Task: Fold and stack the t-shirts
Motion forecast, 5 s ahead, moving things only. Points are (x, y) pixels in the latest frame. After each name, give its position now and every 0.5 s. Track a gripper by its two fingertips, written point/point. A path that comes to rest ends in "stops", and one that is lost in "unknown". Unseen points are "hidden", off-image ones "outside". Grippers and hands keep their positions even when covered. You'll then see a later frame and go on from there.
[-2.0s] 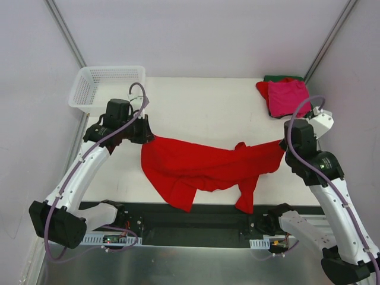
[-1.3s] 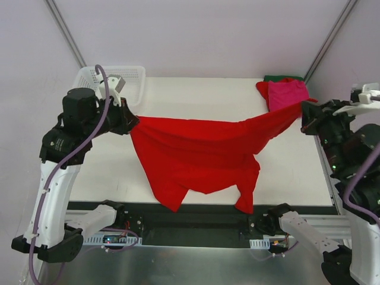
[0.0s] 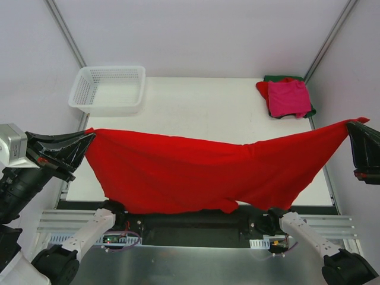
red t-shirt: (218, 172) (222, 178) (204, 177) (200, 169) (202, 163) (200, 159) stops
robot's left gripper: (93, 128)/(94, 129) (70, 149)/(71, 151) (155, 94)/(156, 94) (166, 106)/(166, 106) (159, 108)/(160, 108) (151, 97)/(152, 97) (152, 99)/(153, 99) (144, 92)/(159, 93) (156, 100)/(175, 104) (170, 138)/(187, 142) (169, 134)/(186, 139)
robot's right gripper: (350, 118)/(350, 118) outside (264, 76)/(264, 76) (247, 92)/(247, 92) (253, 91)/(253, 91) (263, 86)/(263, 86) (261, 90)/(261, 90) (255, 90)/(269, 90) (252, 99)/(265, 100) (239, 142)/(239, 142) (231, 147)/(231, 147)

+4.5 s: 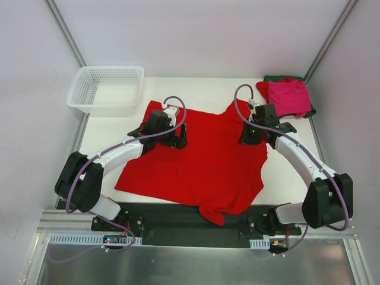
robot's left gripper: (170, 138)/(187, 142) (169, 134)/(186, 139) (164, 132)/(182, 137) (163, 131)/(181, 136) (160, 131)/(179, 135) stops
robot's right gripper: (239, 142)/(239, 142) (231, 147)/(231, 147) (233, 138)/(233, 138) (234, 135)/(234, 135) (234, 128)/(234, 128) (230, 123)/(230, 123) (231, 121)/(231, 121) (234, 124)/(234, 124) (235, 138)/(235, 138) (235, 128)/(235, 128) (237, 123)/(237, 123)

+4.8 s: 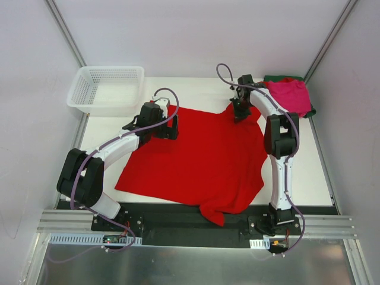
red t-shirt: (199, 157) (199, 157) (199, 157) (199, 157) (200, 157) (202, 155) (204, 151) (206, 148) stops
robot's right gripper: (236, 123)/(236, 123) (234, 127)/(234, 127) (228, 128)/(228, 128) (234, 128)/(234, 128) (237, 128)/(237, 128) (237, 124)/(238, 124) (240, 120)/(240, 120) (241, 116)/(241, 116) (240, 111)/(240, 111) (239, 109)/(239, 109) (236, 102)/(236, 102)

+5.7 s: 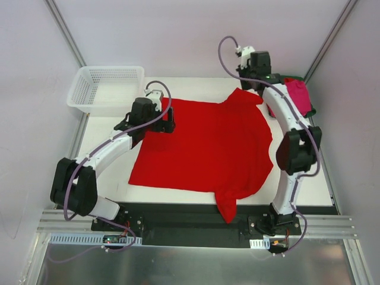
red t-shirt: (207, 148) (207, 148) (207, 148) (207, 147) (204, 143) (204, 140) stops
robot's left gripper: (156, 122)/(175, 125) (164, 127)/(181, 131) (166, 132)/(182, 136) (166, 135)/(182, 138) (164, 134)/(181, 138) (164, 134)/(181, 137) (173, 131)/(188, 135) (178, 128)/(189, 131) (182, 117)/(182, 117) (176, 117)/(177, 117) (170, 114)/(170, 114)
robot's right gripper: (243, 83)/(243, 83) (234, 131)/(240, 130) (235, 155)/(235, 155) (235, 153)/(235, 153) (234, 144)/(234, 144) (235, 138)/(235, 138) (242, 142)/(250, 141) (247, 154)/(247, 154) (239, 148)/(239, 148) (240, 146)/(240, 146) (243, 141)/(243, 141)

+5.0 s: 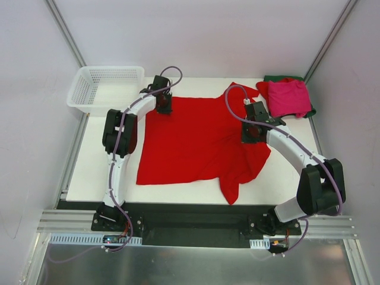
robot's left gripper: (170, 114)/(170, 114) (164, 111)/(164, 111) (162, 109)/(163, 109) (170, 100)/(184, 101) (215, 126)/(224, 129) (216, 128)/(225, 130) (216, 130)/(224, 132) (218, 132)/(225, 133) (220, 136)/(220, 136) (219, 135)/(219, 135) (214, 131)/(214, 131)
robot's right gripper: (244, 141)/(244, 141) (245, 141)/(245, 141) (245, 142)/(245, 142) (248, 148)/(252, 148) (248, 171)/(255, 172) (250, 182)/(257, 184) (244, 186)/(250, 188) (247, 187)/(255, 189) (249, 183)/(257, 185) (249, 179)/(257, 181) (245, 176)/(254, 179)

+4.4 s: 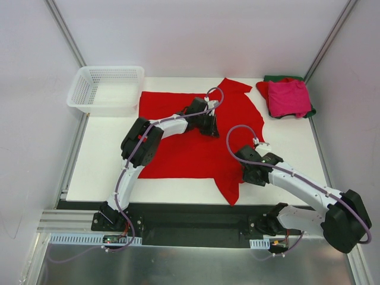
robot's left gripper: (220, 136)/(220, 136) (214, 132)/(215, 132) (214, 131)/(214, 131) stops
robot's right gripper: (249, 179)/(257, 181) (247, 178)/(256, 180) (243, 170)/(251, 173) (244, 175)/(252, 179) (244, 171)/(252, 175) (245, 172)/(252, 177) (244, 169)/(252, 174) (243, 168)/(250, 173) (245, 168)/(249, 171) (248, 170)/(248, 170) (253, 157)/(253, 157)

